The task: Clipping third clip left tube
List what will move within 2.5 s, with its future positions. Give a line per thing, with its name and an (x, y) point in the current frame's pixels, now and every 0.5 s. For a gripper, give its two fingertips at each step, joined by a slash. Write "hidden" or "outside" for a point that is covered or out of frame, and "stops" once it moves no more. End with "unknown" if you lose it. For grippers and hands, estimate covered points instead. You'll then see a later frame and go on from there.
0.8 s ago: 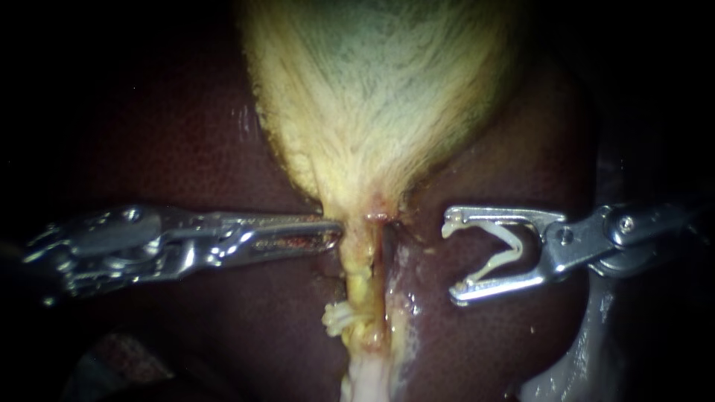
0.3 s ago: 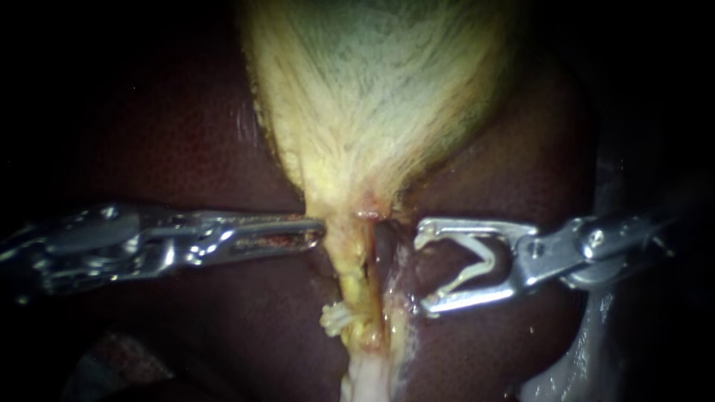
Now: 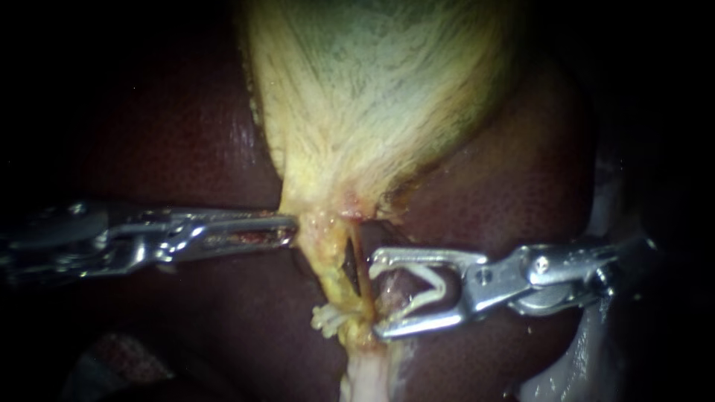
white surgical clip: (408, 289) (368, 286) (356, 295) (337, 310) (330, 295) (334, 281)
left gripper: (298, 222)/(296, 236) (295, 224)/(294, 239) (303, 232)/(301, 243) (307, 232)/(304, 246) stops
right gripper: (372, 256)/(377, 332) (335, 254)/(337, 318) (340, 267)/(326, 327) (307, 282)/(306, 345) (296, 269)/(298, 330) (300, 268)/(300, 301)

